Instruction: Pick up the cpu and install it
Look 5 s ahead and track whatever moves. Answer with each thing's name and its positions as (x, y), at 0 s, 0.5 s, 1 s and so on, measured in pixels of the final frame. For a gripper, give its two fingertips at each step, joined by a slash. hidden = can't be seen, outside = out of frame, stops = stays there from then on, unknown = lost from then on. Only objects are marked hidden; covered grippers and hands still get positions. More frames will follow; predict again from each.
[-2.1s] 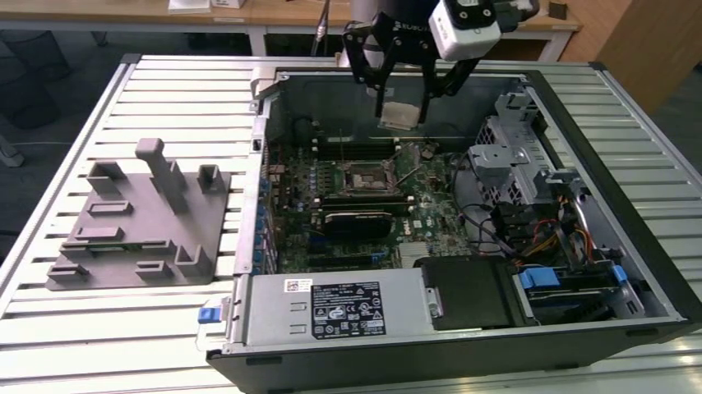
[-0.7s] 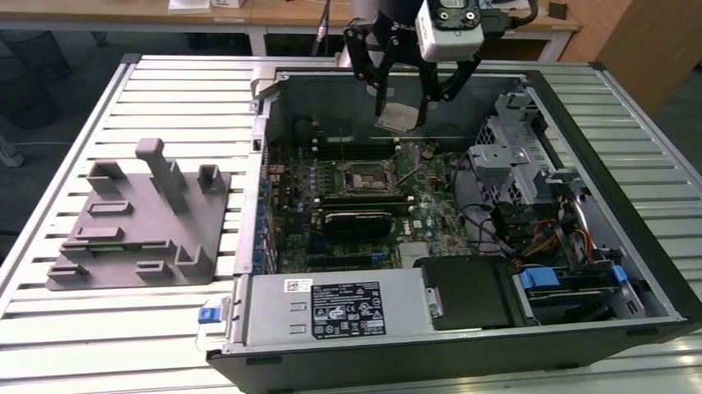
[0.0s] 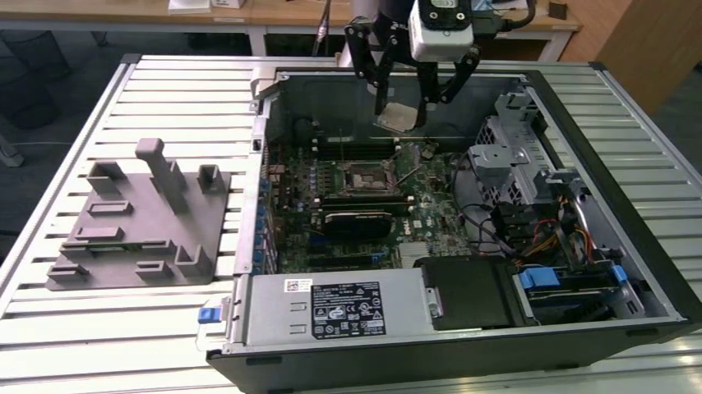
silver square CPU: (397, 118) (396, 118) (395, 118) (392, 119) (388, 120) (388, 121) (387, 123) (387, 125) stops
gripper: (415, 140)/(381, 130) (414, 142)/(381, 130) (413, 143)/(381, 130) (409, 144)/(378, 129) (405, 144)/(375, 129) (404, 146)/(376, 130) (403, 148)/(376, 131) (401, 150)/(377, 132) (400, 152)/(377, 133) stops

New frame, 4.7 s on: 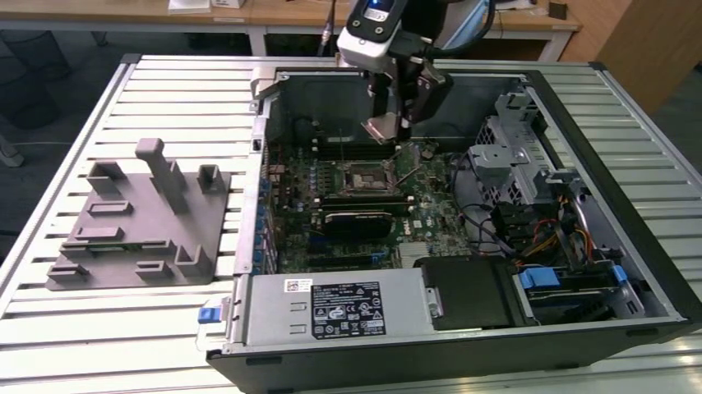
gripper: (398, 155)/(378, 135) (396, 157)/(378, 136) (396, 158)/(380, 137) (397, 160)/(381, 138) (395, 162)/(382, 140) (392, 166)/(382, 143) (390, 168)/(382, 146) (388, 162)/(380, 140) stops

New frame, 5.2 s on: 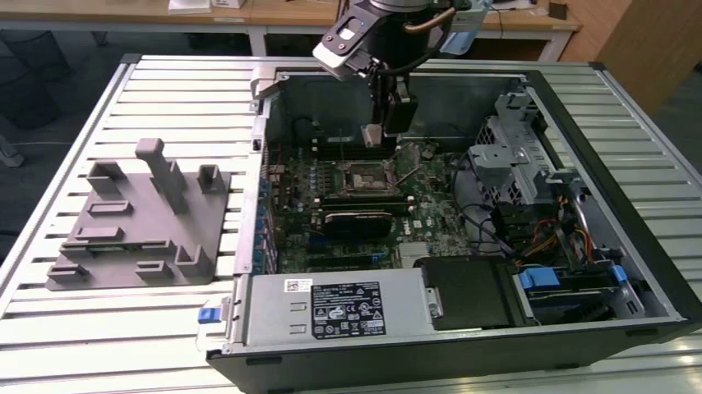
silver square CPU: (381, 136) (380, 137) (379, 139) (378, 140) (377, 142) (377, 145) (375, 148) (375, 151) (375, 153) (374, 157) (374, 160)
gripper: (385, 162)/(378, 141) (385, 163)/(378, 142) (384, 164)/(377, 143) (383, 164)/(376, 144) (382, 166)/(375, 146) (380, 168)/(375, 148) (380, 172)/(374, 152) (379, 175)/(374, 156) (379, 177)/(374, 158) (379, 181)/(373, 161) (378, 184)/(373, 164)

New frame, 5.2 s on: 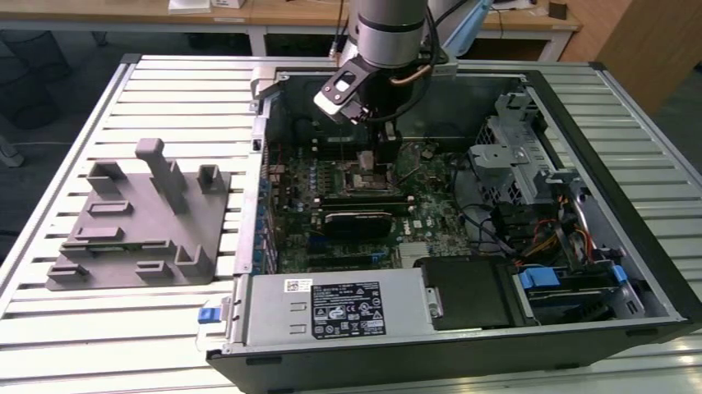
silver square CPU: (374, 161) (373, 163) (372, 165) (371, 166) (370, 169) stops
gripper: (378, 185)/(373, 165) (377, 187)/(372, 168) (376, 188)/(371, 169) (374, 189)/(369, 170) (373, 191)/(368, 172) (373, 193)/(368, 174) stops

